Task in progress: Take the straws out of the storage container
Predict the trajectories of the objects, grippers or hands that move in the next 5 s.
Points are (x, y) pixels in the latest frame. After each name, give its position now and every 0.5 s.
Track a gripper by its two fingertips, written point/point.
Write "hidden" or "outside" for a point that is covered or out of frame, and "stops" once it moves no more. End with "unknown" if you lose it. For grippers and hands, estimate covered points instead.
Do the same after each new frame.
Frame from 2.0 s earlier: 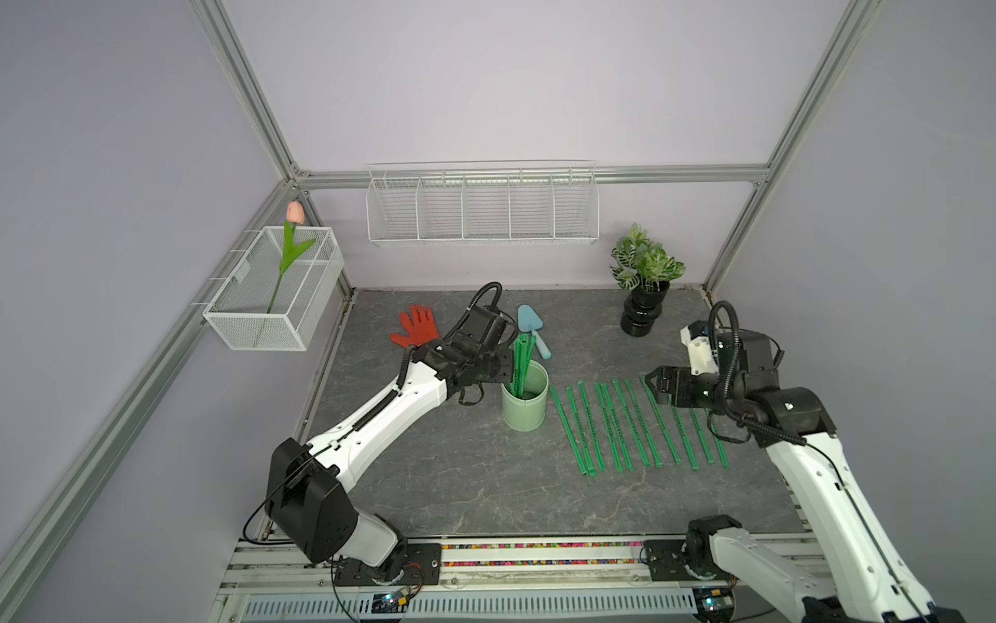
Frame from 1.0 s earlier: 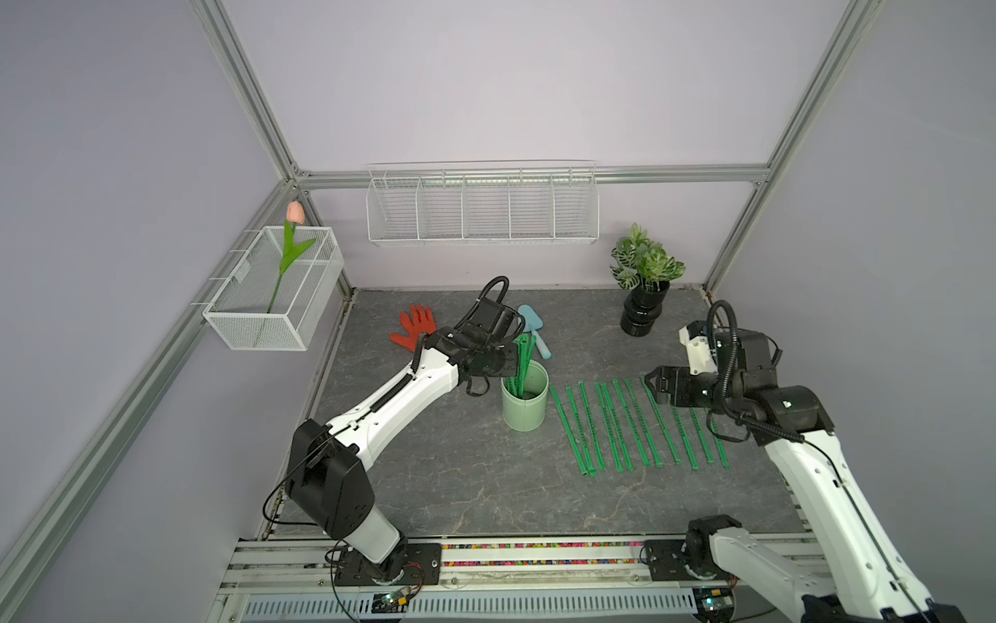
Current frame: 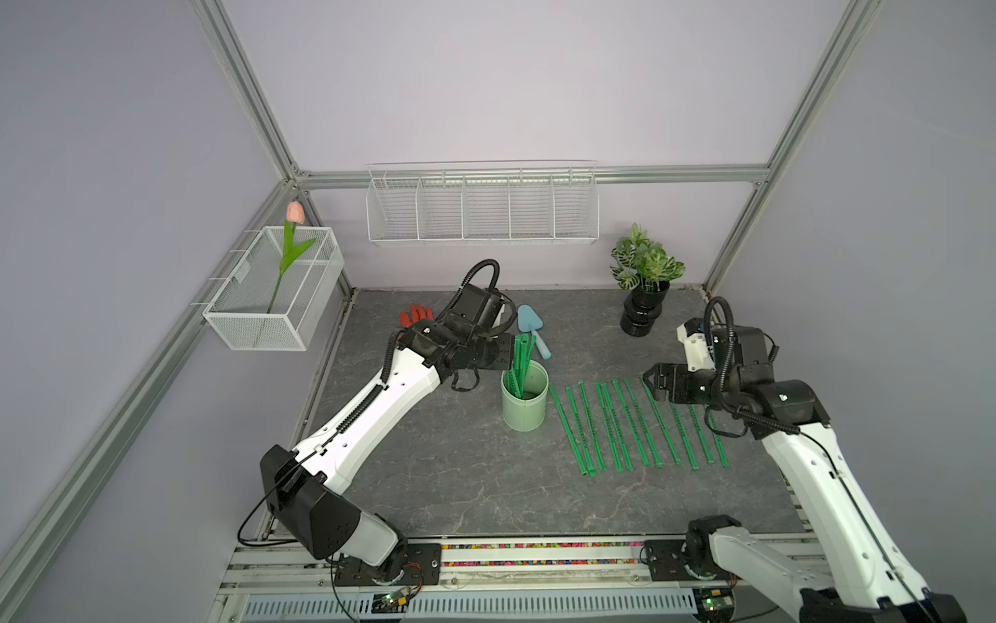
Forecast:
green straw: (515, 375) (503, 346) (475, 375) (467, 410) (473, 429) stops
robot's left gripper: (504, 352)/(505, 352) (485, 311)/(486, 311) (439, 307)/(440, 307) (466, 383)/(467, 383) (473, 389)/(474, 389) (477, 385)/(477, 385) (479, 386)/(479, 386) (477, 388)/(483, 387) (470, 357)/(477, 356) (474, 356)/(489, 355) (494, 356)/(506, 356)

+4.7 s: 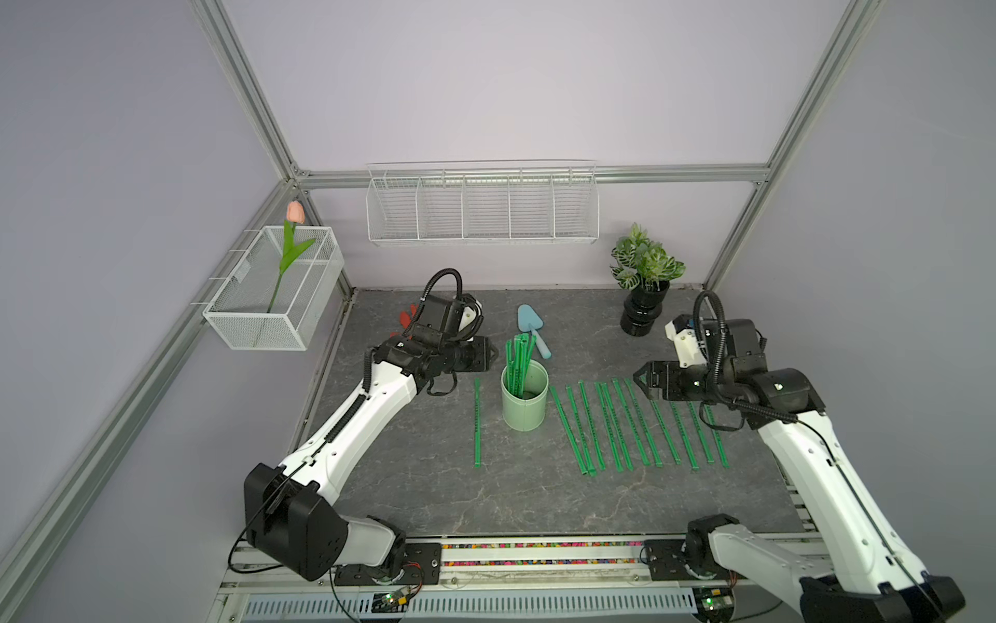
green straw: (512, 377) (513, 377) (514, 378) (515, 378) (515, 378) (512, 374) (503, 352) (482, 355) (456, 382) (447, 408) (451, 416)
robot's left gripper: (484, 354)/(498, 353) (496, 358)/(508, 358) (501, 357)/(512, 357) (505, 353)/(513, 353) (507, 352)/(508, 352) (504, 341)/(505, 341) (491, 313)/(492, 313) (455, 280)/(456, 280) (448, 330)/(449, 330) (448, 366)/(449, 366) (458, 378)/(458, 378)

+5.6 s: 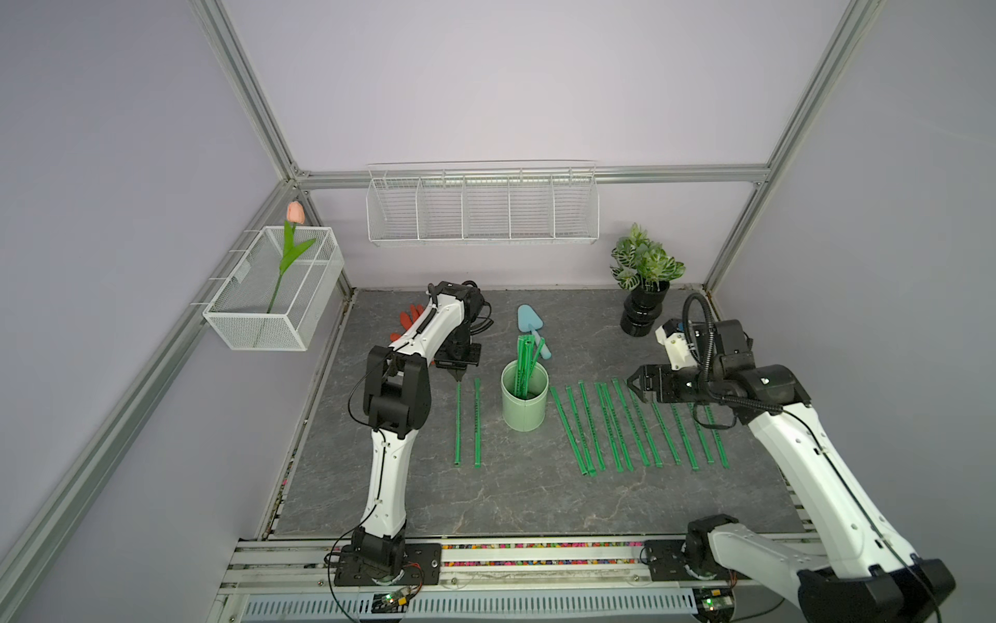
robot's left gripper: (460, 380)/(461, 380) (463, 381)/(464, 381) (462, 383)/(466, 384) (460, 383)/(466, 383) (461, 333)/(471, 333) (502, 359)/(511, 360) (507, 360)/(516, 362) (516, 356)/(525, 357) stops

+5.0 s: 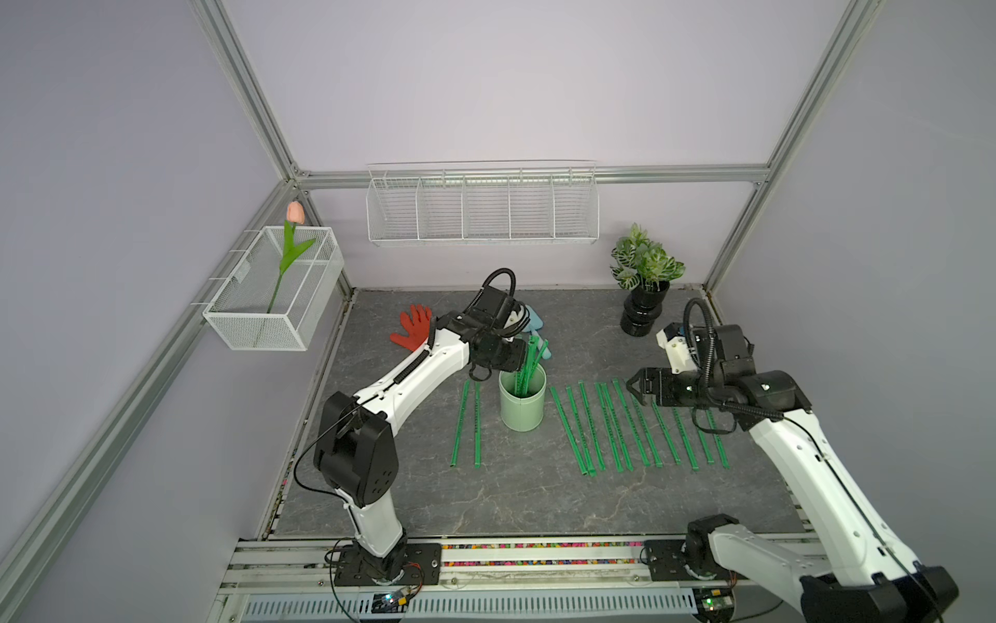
green straw: (518, 375) (516, 374) (514, 373) (502, 346) (466, 340) (435, 358) (444, 383) (462, 400) stops
robot's left gripper: (517, 362)/(520, 362) (517, 361)/(518, 361) (512, 353)/(512, 353) (497, 322)/(498, 322) (450, 293)/(451, 293) (431, 329)/(432, 329) (430, 363)/(431, 363) (438, 372)/(447, 373) (458, 381)/(471, 381) (470, 392)/(483, 394) (472, 396)/(485, 398)

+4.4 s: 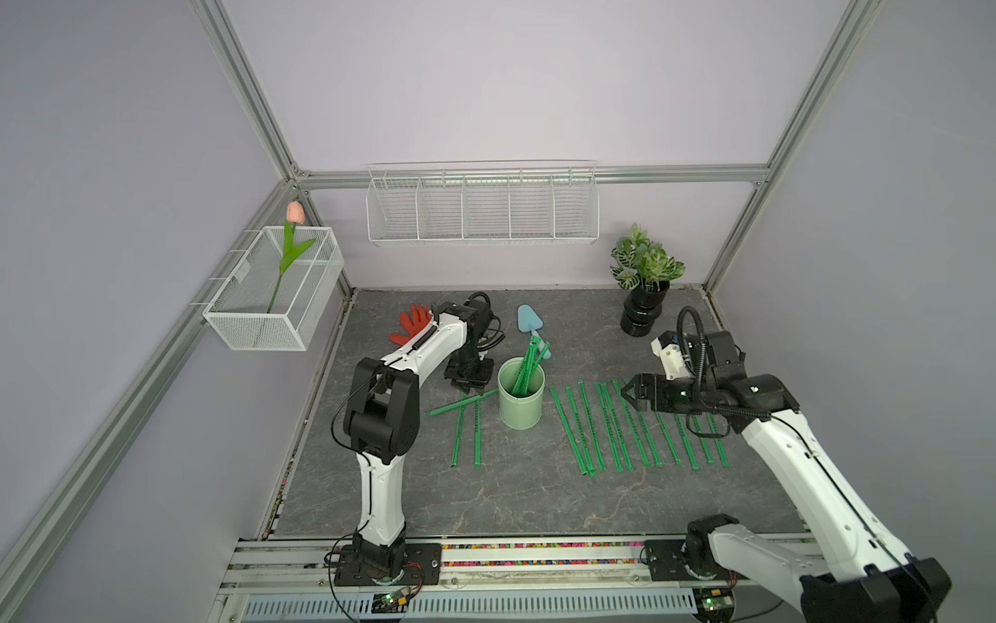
green straw: (462, 402) (462, 402) (462, 402) (462, 405) (462, 410) (464, 415) (466, 416) (459, 416) (445, 418) stops
robot's left gripper: (470, 392)/(483, 394) (471, 396)/(484, 398) (472, 397)/(484, 398) (471, 396)/(483, 397) (471, 395)/(482, 397) (473, 397)/(480, 397) (475, 397)/(478, 397) (461, 382)/(465, 382) (443, 407)/(448, 406) (441, 407)/(448, 407) (478, 360)/(489, 361)

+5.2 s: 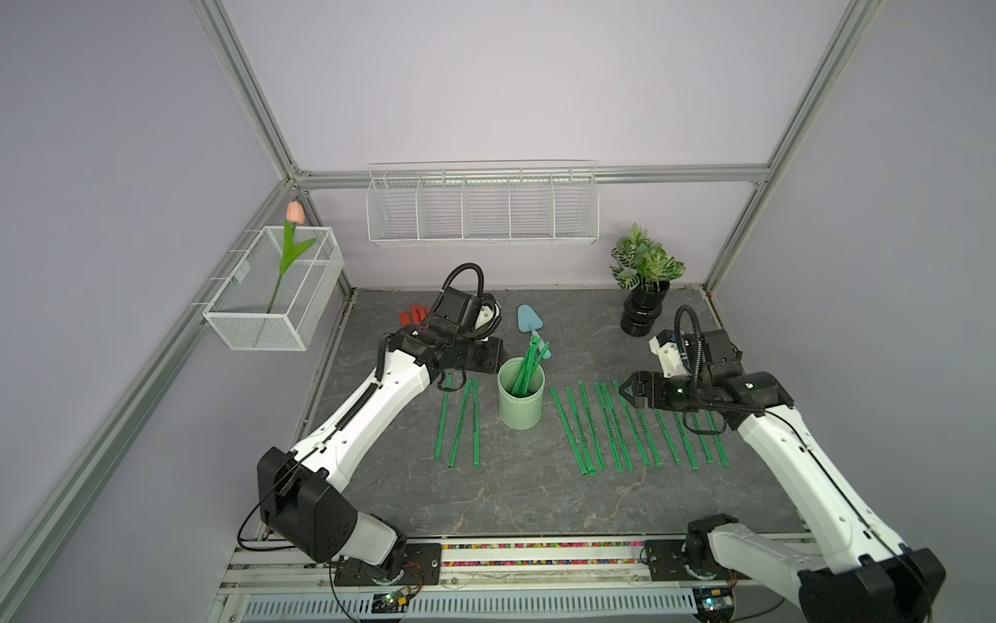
green straw: (524, 372) (524, 372) (524, 372) (524, 372) (523, 372) (518, 366) (480, 353) (443, 350) (416, 381) (413, 400) (419, 415)
robot's left gripper: (496, 356)/(507, 357) (519, 367)/(529, 369) (524, 364)/(532, 366) (527, 365)/(531, 366) (526, 368)/(527, 368) (517, 349)/(517, 349) (475, 303)/(477, 303) (438, 313)/(439, 313) (414, 344)/(415, 344) (413, 359)/(414, 359) (424, 383)/(425, 383)

